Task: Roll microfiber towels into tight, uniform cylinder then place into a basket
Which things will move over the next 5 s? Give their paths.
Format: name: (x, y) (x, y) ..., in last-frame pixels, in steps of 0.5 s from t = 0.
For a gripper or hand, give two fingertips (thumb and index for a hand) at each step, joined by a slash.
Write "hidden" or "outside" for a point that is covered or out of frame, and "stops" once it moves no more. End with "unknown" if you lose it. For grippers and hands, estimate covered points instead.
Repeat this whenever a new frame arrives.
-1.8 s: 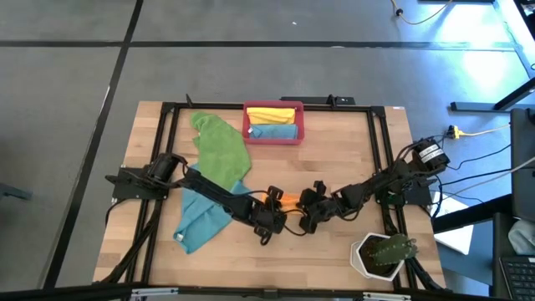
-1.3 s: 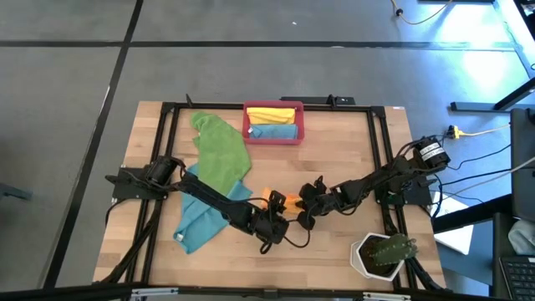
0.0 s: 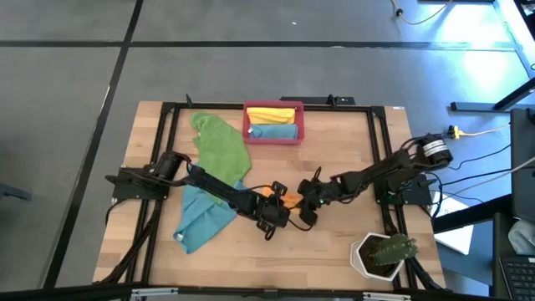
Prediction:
robot's right gripper: (298, 208)/(298, 208) (306, 201)/(306, 201) (297, 222)/(297, 220) (294, 221)/(294, 209) (296, 217)/(296, 208) (297, 211)/(297, 202) (293, 213)/(293, 204) (295, 216)/(295, 205) (297, 209)/(297, 197) (298, 209)/(298, 200) (298, 206)/(298, 202)

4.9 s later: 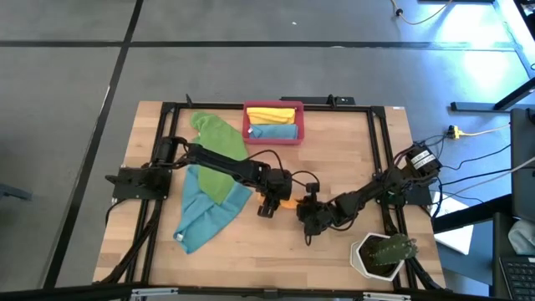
orange microfiber towel: (283, 201) (282, 201) (283, 201) (283, 192) (283, 174) (281, 127) (277, 124) (273, 120) stops
hand on the right: outside outside outside outside outside outside outside (326, 293)/(322, 281) (327, 293)/(325, 280) (337, 298)/(338, 286) outside
robot's left gripper: (281, 198)/(279, 204) (278, 196)/(275, 205) (272, 196)/(270, 205) (265, 192)/(264, 196) (265, 172)/(265, 172) (261, 128)/(261, 128) (259, 118)/(259, 118) (253, 122)/(253, 123) (248, 118)/(248, 124) (247, 113)/(247, 119) (255, 117)/(255, 124)
robot's right gripper: (298, 206)/(298, 202) (298, 203)/(298, 201) (299, 204)/(299, 202) (298, 203)/(298, 202) (299, 179)/(299, 177) (296, 130)/(297, 128) (293, 120)/(293, 118) (288, 124)/(288, 122) (289, 122)/(291, 114) (294, 115)/(297, 106) (309, 128)/(312, 119)

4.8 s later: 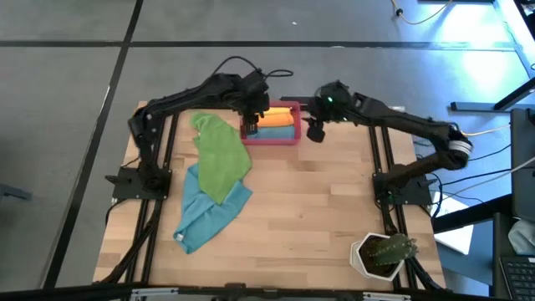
robot's left gripper: (256, 113)/(257, 120) (254, 131)/(255, 138) (253, 146)/(254, 153) (248, 164)/(249, 171) (244, 160)/(245, 166) (245, 154)/(246, 160) (244, 154)/(245, 160) (248, 177)/(247, 183) (219, 186)/(219, 193) (215, 196)/(214, 203) (217, 200)/(215, 206)
robot's right gripper: (302, 119)/(305, 111) (308, 141)/(310, 132) (302, 143)/(304, 134) (299, 154)/(300, 145) (295, 154)/(297, 145) (286, 162)/(287, 153) (284, 171)/(284, 162) (282, 174)/(281, 165) (280, 183)/(279, 173) stops

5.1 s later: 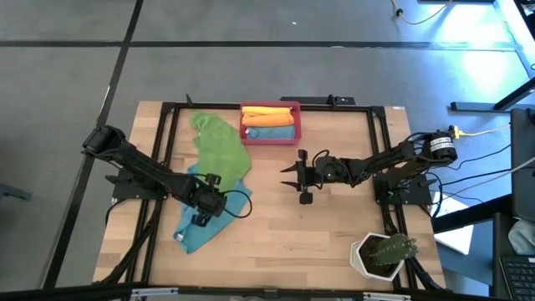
green microfiber towel: (221, 155) (221, 155) (221, 155) (222, 155) (222, 156) (222, 156) (222, 154) (221, 148) (229, 152) (235, 154) (239, 152)
teal microfiber towel: (208, 207) (208, 207) (209, 207) (215, 206) (222, 205) stops
robot's left gripper: (217, 199)/(215, 206) (218, 198)/(216, 205) (220, 197)/(218, 203) (223, 201)/(222, 202) (229, 199)/(228, 201) (232, 198)/(231, 202) (232, 196)/(232, 197) (233, 164)/(233, 164) (248, 144)/(248, 144) (249, 143)/(249, 143) (246, 126)/(246, 126)
robot's right gripper: (281, 182)/(281, 173) (281, 182)/(281, 173) (281, 182)/(281, 173) (281, 183)/(281, 173) (281, 183)/(281, 173) (281, 183)/(281, 173) (281, 182)/(281, 173) (281, 182)/(280, 173) (276, 173)/(278, 164) (257, 170)/(262, 155) (253, 168)/(260, 153)

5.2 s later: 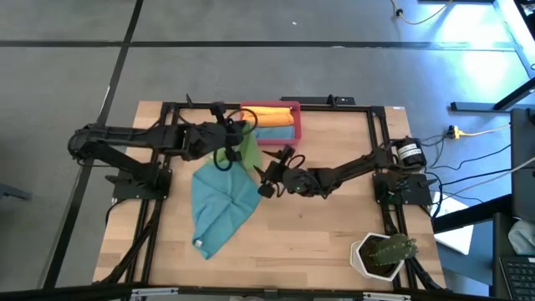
green microfiber towel: (240, 151) (244, 147) (251, 144) (255, 138) (254, 138) (254, 140) (255, 146) (253, 147) (251, 149) (255, 153) (260, 157)
robot's left gripper: (245, 121)/(245, 121) (252, 121)/(252, 121) (257, 115)/(257, 115) (255, 106)/(255, 106) (255, 104)/(255, 104) (253, 106)/(253, 106) (247, 111)/(247, 111) (245, 113)/(245, 113) (248, 116)/(248, 116) (260, 128)/(260, 128) (257, 131)/(257, 131)
robot's right gripper: (255, 165)/(263, 151) (248, 169)/(256, 154) (261, 167)/(268, 153) (276, 156)/(284, 145) (274, 152)/(281, 140) (270, 156)/(277, 147) (274, 157)/(281, 148) (281, 151)/(289, 144) (267, 154)/(275, 146) (261, 146)/(270, 137) (276, 146)/(283, 138)

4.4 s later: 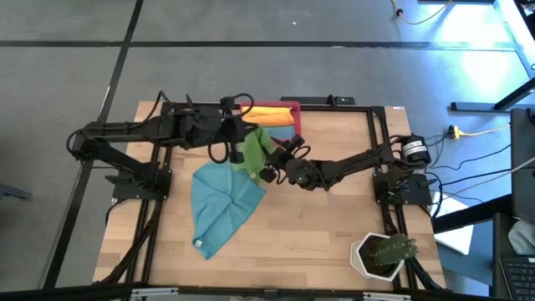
green microfiber towel: (254, 152) (259, 156) (265, 159) (270, 163) (274, 171) (278, 180) (283, 184) (285, 180) stops
robot's left gripper: (257, 125)/(257, 125) (257, 132)/(257, 132) (262, 135)/(262, 135) (259, 153)/(259, 153) (258, 171)/(258, 171) (248, 191)/(248, 191) (246, 182)/(246, 182) (246, 177)/(246, 177) stops
robot's right gripper: (263, 147)/(271, 138) (275, 142)/(283, 134) (279, 158)/(284, 151) (297, 152)/(297, 152) (309, 172)/(309, 171) (309, 203)/(309, 203) (307, 178)/(308, 176) (318, 182)/(319, 172) (317, 190)/(315, 180) (317, 183)/(315, 174) (306, 182)/(306, 173)

